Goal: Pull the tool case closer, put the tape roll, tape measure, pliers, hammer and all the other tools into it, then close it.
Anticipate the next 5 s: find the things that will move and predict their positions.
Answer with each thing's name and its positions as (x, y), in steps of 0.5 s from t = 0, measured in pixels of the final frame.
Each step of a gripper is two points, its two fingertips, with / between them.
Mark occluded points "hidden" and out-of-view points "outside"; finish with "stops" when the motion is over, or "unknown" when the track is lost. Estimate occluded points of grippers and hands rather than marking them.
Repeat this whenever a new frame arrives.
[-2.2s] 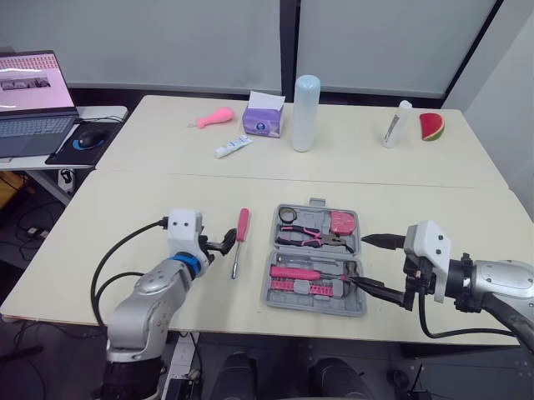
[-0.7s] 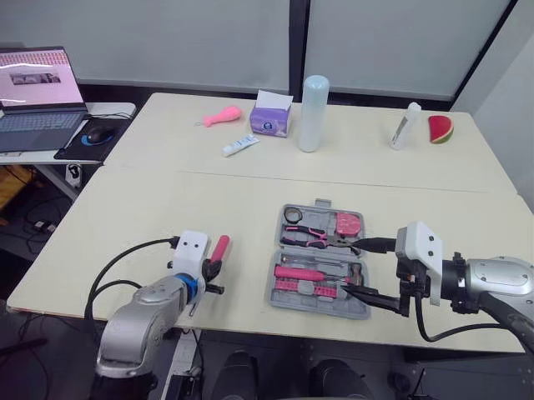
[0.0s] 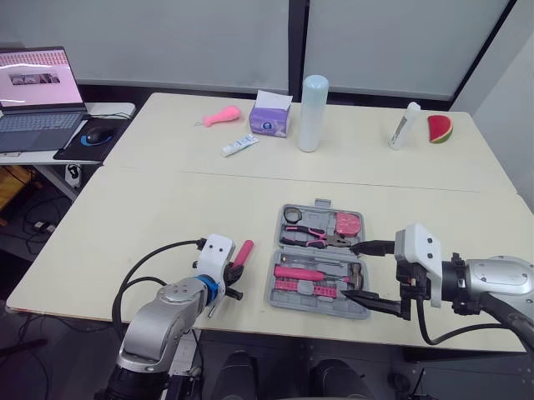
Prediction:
pink-handled screwdriver: (234, 271) (236, 271) (236, 272) (235, 273) (232, 269) (223, 258) (218, 237) (211, 256) (209, 258) (206, 260) (218, 246)
gray tool case: (320, 261) (321, 261) (320, 260) (319, 259) (320, 259) (320, 258) (319, 257) (314, 256) stops
left gripper: (242, 267)/(233, 263) (244, 264)/(228, 248) (245, 255)/(223, 235) (253, 256)/(229, 254) (245, 266)/(232, 263) (228, 258)/(219, 257) (223, 238)/(214, 240) (216, 253)/(208, 256) (214, 257)/(207, 254) (212, 261)/(206, 252) (228, 245)/(218, 238)
right gripper: (350, 248)/(340, 292) (349, 248)/(340, 293) (346, 254)/(336, 301) (340, 264)/(330, 311) (337, 264)/(326, 312) (333, 261)/(323, 309) (322, 258)/(312, 302) (316, 256)/(304, 298) (310, 254)/(299, 297) (305, 252)/(294, 297) (304, 256)/(294, 302)

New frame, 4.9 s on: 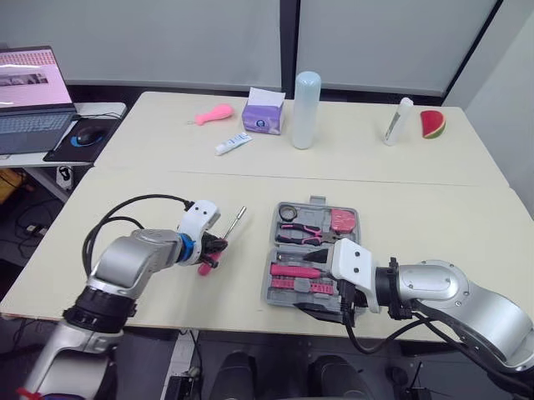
pink-handled screwdriver: (218, 247) (221, 245) (222, 244) (222, 244) (221, 243) (213, 243) (304, 289) (308, 295) (313, 299) (316, 297) (317, 297)
left gripper: (227, 244)/(219, 238) (233, 248)/(214, 238) (230, 244)/(204, 230) (236, 240)/(216, 229) (231, 236)/(223, 232) (229, 238)/(223, 231) (310, 292)/(306, 277) (316, 301)/(313, 288) (319, 307)/(317, 294) stops
right gripper: (303, 258)/(293, 304) (307, 249)/(297, 295) (314, 242)/(303, 284) (319, 240)/(305, 281) (321, 241)/(304, 281) (333, 238)/(316, 278) (372, 273)/(360, 318) (373, 279)/(361, 323) (375, 282)/(362, 326) stops

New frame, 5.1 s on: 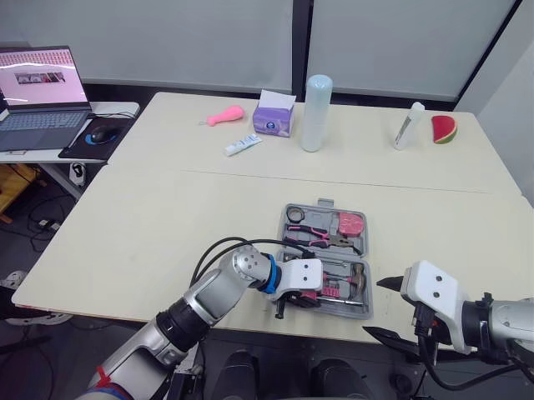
pink-handled screwdriver: (317, 298) (312, 300) (312, 300) (312, 300) (313, 300) (312, 300) (310, 299) (309, 305) (307, 313) (306, 319) (305, 321)
gray tool case: (323, 261) (323, 261) (323, 261) (323, 261) (323, 261) (322, 260) (321, 260) (319, 265) (317, 270) (316, 275) (315, 277)
black tape roll: (295, 214) (295, 214) (295, 214) (295, 214) (296, 214) (295, 214) (294, 213) (291, 218) (287, 223) (285, 227) (285, 228)
pink tape measure: (350, 223) (350, 223) (350, 223) (350, 223) (351, 223) (351, 223) (350, 223) (347, 226) (344, 230) (343, 234) (342, 235)
pink and black pliers: (318, 238) (318, 238) (318, 238) (318, 238) (319, 238) (318, 238) (316, 237) (314, 241) (312, 247) (309, 250) (309, 252)
pink-handled hammer: (322, 276) (322, 276) (322, 276) (322, 276) (323, 276) (322, 275) (321, 274) (319, 280) (317, 286) (316, 291) (315, 292)
pink screwdriver bit holder: (308, 288) (308, 288) (308, 288) (308, 288) (308, 288) (308, 287) (306, 287) (305, 293) (304, 300) (302, 306) (302, 308)
left gripper: (320, 306)/(319, 291) (320, 299)/(315, 268) (314, 286)/(310, 266) (309, 273)/(305, 265) (284, 247)/(282, 243) (277, 243)/(275, 240) (284, 246)/(281, 243) (282, 251)/(280, 249) (280, 258)/(277, 256) (278, 263)/(275, 261) (277, 265)/(275, 262)
right gripper: (376, 283)/(362, 327) (375, 282)/(360, 324) (376, 271)/(361, 313) (377, 260)/(361, 301) (382, 253)/(372, 272) (376, 257)/(372, 261) (367, 258)/(365, 261) (362, 260)/(360, 262) (358, 263)/(356, 265) (357, 266)/(354, 269) (356, 267)/(354, 270)

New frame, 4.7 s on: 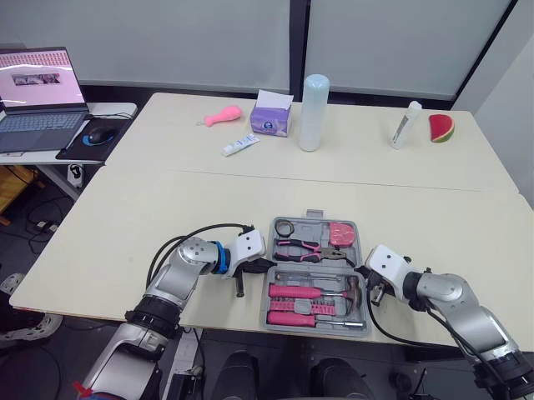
gray tool case: (315, 277) (315, 277) (315, 277) (315, 277) (316, 277) (318, 277) (318, 277) (317, 276) (314, 273) (312, 274) (317, 287)
left gripper: (277, 265)/(275, 262) (277, 265)/(275, 262) (284, 279)/(281, 276) (297, 298)/(295, 294) (308, 311)/(307, 307) (311, 312)/(309, 308) (311, 312)/(310, 308) (311, 312)/(309, 308) (309, 311)/(307, 307) (300, 309)/(298, 305) (262, 299)/(260, 295)
right gripper: (356, 267)/(354, 270) (356, 267)/(354, 270) (379, 264)/(376, 267) (376, 257)/(372, 261) (360, 241)/(357, 245) (347, 227)/(344, 228) (345, 232)/(338, 227) (344, 230)/(333, 221) (348, 220)/(330, 218) (345, 215)/(323, 231) (343, 243)/(334, 280)

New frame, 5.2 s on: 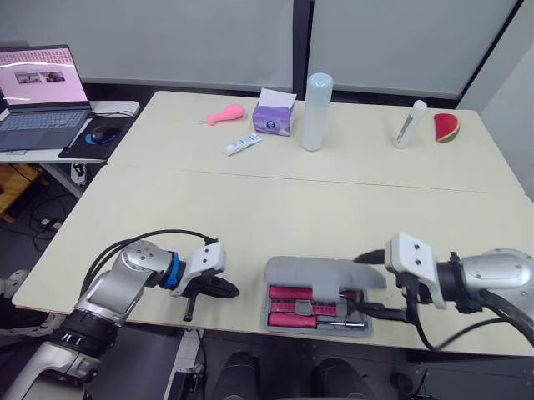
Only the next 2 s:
left gripper: (239, 292)/(238, 289) (247, 290)/(246, 286) (263, 291)/(262, 288) (267, 292)/(266, 288) (243, 279)/(242, 275)
right gripper: (353, 260)/(347, 304) (372, 286)/(372, 317) (368, 298)/(368, 308) (367, 303)/(367, 308) (390, 294)/(390, 297)

